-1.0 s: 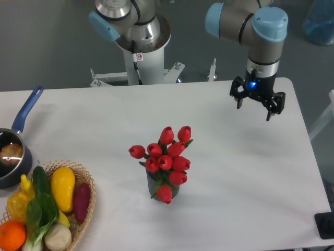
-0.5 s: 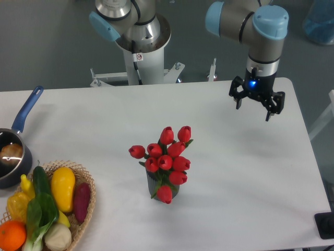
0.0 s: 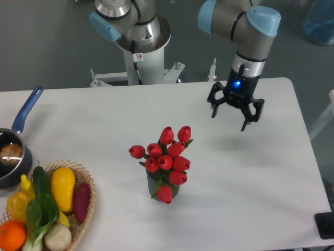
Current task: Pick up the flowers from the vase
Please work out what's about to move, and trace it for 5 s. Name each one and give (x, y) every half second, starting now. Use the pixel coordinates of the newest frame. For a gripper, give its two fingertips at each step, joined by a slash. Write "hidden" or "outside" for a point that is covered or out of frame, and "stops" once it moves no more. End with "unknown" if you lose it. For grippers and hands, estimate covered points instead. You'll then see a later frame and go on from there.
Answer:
red tulip bouquet: (164, 163) (164, 163) (164, 163) (163, 163) (161, 163) (173, 160) (188, 150) (213, 129) (240, 104) (268, 80) (282, 99)
gripper: (242, 128)/(215, 116) (211, 143)/(184, 127) (188, 154)/(162, 134) (180, 163)/(155, 141) (168, 159)/(162, 154) (178, 155)/(177, 154) (186, 145)/(184, 143) (197, 124)/(195, 122) (213, 108)/(211, 106) (260, 77)/(258, 76) (273, 93)/(271, 93)

